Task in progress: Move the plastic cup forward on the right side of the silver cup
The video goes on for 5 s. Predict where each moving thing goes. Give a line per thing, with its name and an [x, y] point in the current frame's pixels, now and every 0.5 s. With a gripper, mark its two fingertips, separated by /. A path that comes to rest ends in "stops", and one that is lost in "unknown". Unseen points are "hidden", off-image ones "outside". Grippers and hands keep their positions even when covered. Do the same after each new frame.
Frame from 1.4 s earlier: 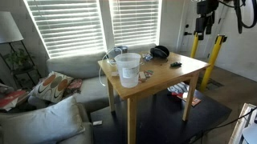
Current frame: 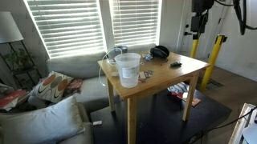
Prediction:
translucent plastic cup: [128, 70] [128, 70] [128, 70] [128, 70] [128, 70] [128, 70] [129, 70] [133, 66] [144, 51] [153, 40] [160, 35]
gripper: [201, 33]/[195, 39] [171, 31]/[167, 39] [140, 41]/[135, 49] [135, 44]/[129, 52] [133, 50]/[127, 59] [132, 59]/[128, 67] [131, 61]/[129, 66] [129, 62]/[129, 63] [134, 46]/[134, 47] [156, 27]/[156, 27] [160, 26]/[160, 26]

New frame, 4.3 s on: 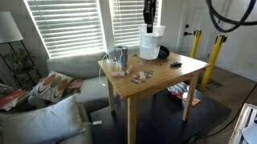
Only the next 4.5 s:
translucent plastic cup: [151, 42] [158, 37] [155, 37] [148, 43] [143, 53] [141, 54] stops
gripper: [150, 32]/[150, 32] [160, 25]/[160, 26] [156, 25]/[155, 25] [145, 37]/[145, 37] [142, 46]/[142, 47] [140, 46]/[140, 46] [139, 41]/[137, 45] [155, 29]/[151, 33] [179, 18]/[174, 20] [181, 18]/[176, 19]

